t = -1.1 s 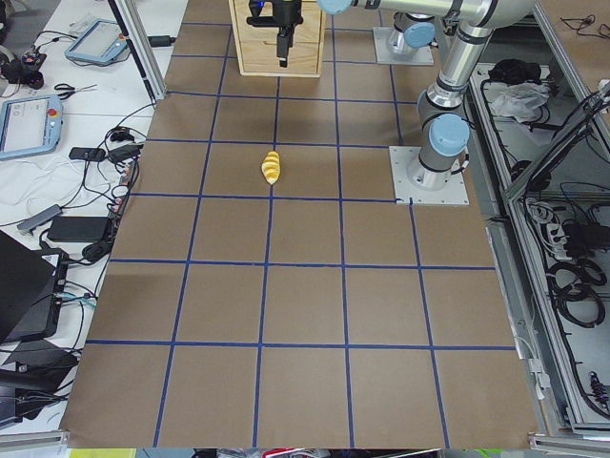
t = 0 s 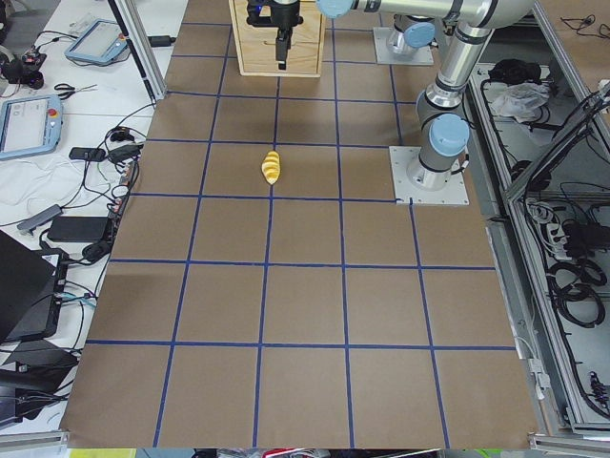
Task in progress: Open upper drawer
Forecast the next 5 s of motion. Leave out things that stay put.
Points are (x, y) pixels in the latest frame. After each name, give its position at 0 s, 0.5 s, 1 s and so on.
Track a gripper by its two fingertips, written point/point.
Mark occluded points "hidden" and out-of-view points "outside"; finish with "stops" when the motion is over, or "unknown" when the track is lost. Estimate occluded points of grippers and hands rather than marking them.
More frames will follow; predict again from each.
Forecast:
black robot gripper: (282, 69)/(282, 65) (283, 68)/(282, 64) (279, 62)/(278, 58) (275, 56)/(274, 52) (270, 49)/(269, 46) (272, 48)/(271, 45) (274, 47)/(274, 44) (277, 47)/(277, 43) (277, 48)/(277, 44) stops

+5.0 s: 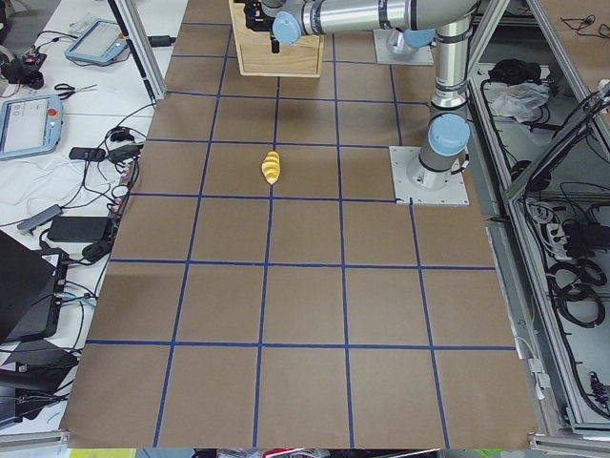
wooden drawer with black handle: (276, 8) (276, 10) (276, 13) (276, 16) (276, 19) (276, 23) (276, 27) (276, 29) stops
black robot gripper: (275, 52)/(275, 49) (275, 56)/(275, 52) (275, 59)/(275, 55) (276, 62)/(276, 58) (276, 65)/(276, 61) (276, 69)/(276, 66) (275, 73)/(275, 69) stops

